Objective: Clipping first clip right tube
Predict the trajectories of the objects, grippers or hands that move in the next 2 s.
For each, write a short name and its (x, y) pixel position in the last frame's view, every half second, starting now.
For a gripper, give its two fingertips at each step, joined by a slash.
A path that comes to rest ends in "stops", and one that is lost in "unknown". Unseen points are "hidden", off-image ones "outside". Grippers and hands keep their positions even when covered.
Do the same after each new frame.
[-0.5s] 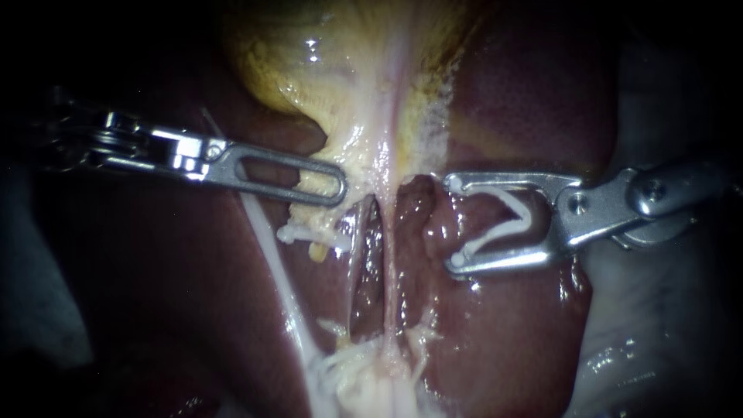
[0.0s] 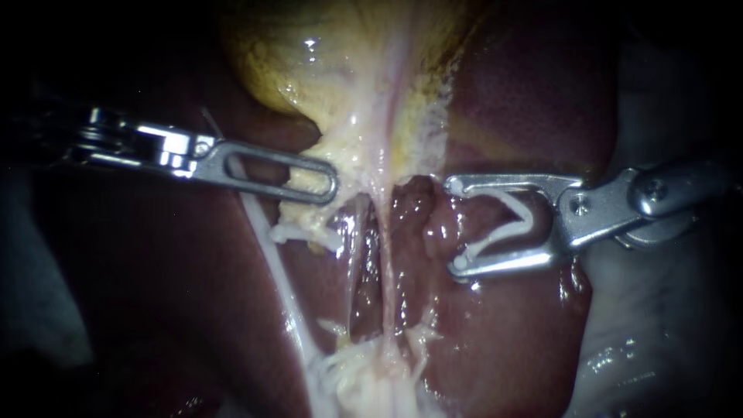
white surgical clip: (495, 221) (489, 222) (435, 298) (401, 333) (374, 361)
left gripper: (337, 183)/(334, 189) (311, 178)/(309, 185) stops
right gripper: (447, 183)/(452, 272) (442, 186)/(447, 273) (396, 272)/(395, 338) (361, 313)/(363, 369) (333, 346)/(338, 394)

